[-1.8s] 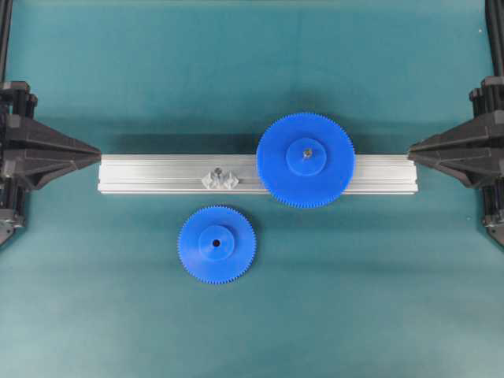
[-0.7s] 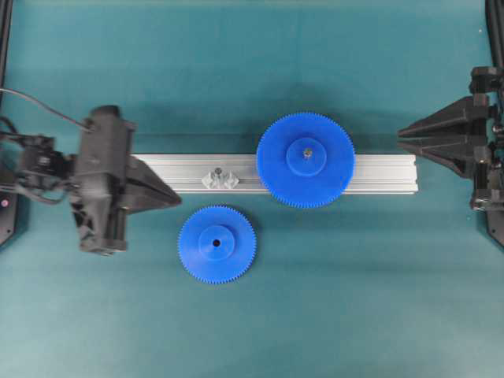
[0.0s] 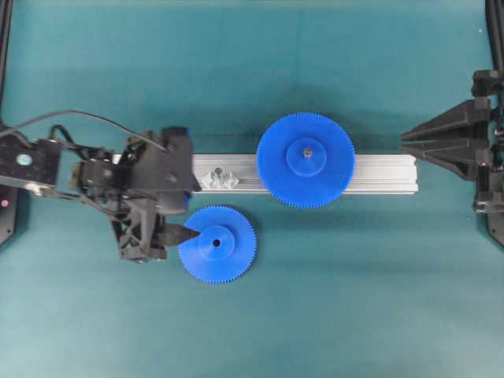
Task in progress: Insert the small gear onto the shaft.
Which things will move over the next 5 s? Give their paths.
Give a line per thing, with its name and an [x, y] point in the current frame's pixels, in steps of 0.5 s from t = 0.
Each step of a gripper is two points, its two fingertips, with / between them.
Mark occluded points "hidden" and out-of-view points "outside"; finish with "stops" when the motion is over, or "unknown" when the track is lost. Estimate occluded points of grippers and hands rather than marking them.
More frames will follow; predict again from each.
robot's left gripper: [204, 188]/[201, 241] [213, 213]/[210, 264] [220, 216]/[217, 266] [229, 221]/[227, 269] [228, 216]/[227, 264] [228, 219]/[226, 267] [223, 219]/[221, 267] [224, 224]/[221, 272] [228, 225]/[225, 273] [225, 225]/[222, 273] [224, 229]/[222, 269]
robot's right gripper: [404, 150]/[405, 132] [408, 155]/[409, 138] [418, 160]/[418, 142] [419, 161]/[419, 144] [421, 161]/[421, 144] stops

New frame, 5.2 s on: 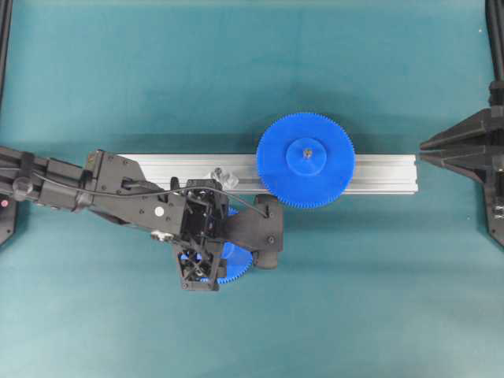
small blue gear: [216, 245] [210, 243] [204, 232] [207, 183] [213, 167] [216, 171] [217, 171] stops
robot's left gripper: [224, 229]/[222, 269] [223, 226]/[220, 267] [214, 215]/[206, 259] [216, 157]/[211, 202] [226, 142]/[221, 185] [229, 148]/[223, 190] [232, 147]/[227, 188] [232, 145]/[227, 187] [233, 145]/[228, 187] [235, 144]/[231, 187] [235, 143]/[233, 187]

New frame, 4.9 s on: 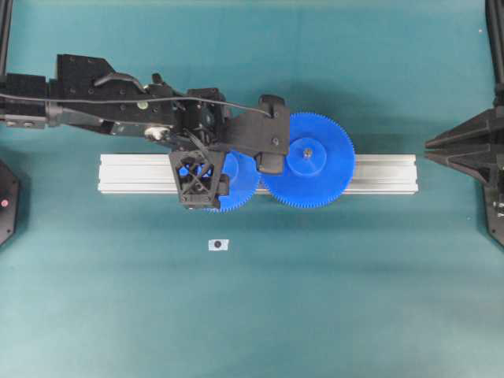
robot's left gripper: [235, 144]/[233, 187] [241, 140]/[243, 186] [244, 144]/[244, 191] [224, 136]/[224, 186] [223, 146]/[224, 192] [223, 143]/[226, 188] [216, 127]/[222, 175] [201, 115]/[208, 165] [170, 128]/[173, 180] [149, 137]/[149, 190] [144, 142]/[145, 194]

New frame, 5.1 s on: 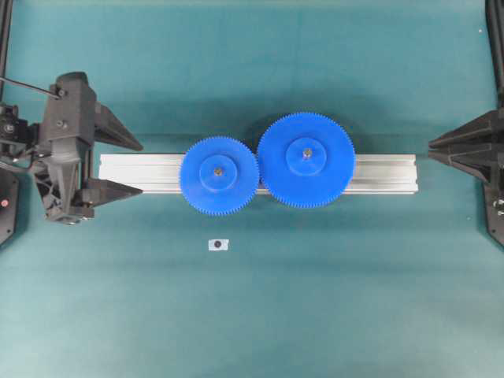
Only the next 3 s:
robot's left gripper: [143, 142]/[144, 193] [137, 141]/[137, 193] [136, 142]/[136, 194] [136, 142]/[136, 194] [136, 142]/[136, 194] [132, 144]/[131, 197] [133, 145]/[132, 198]

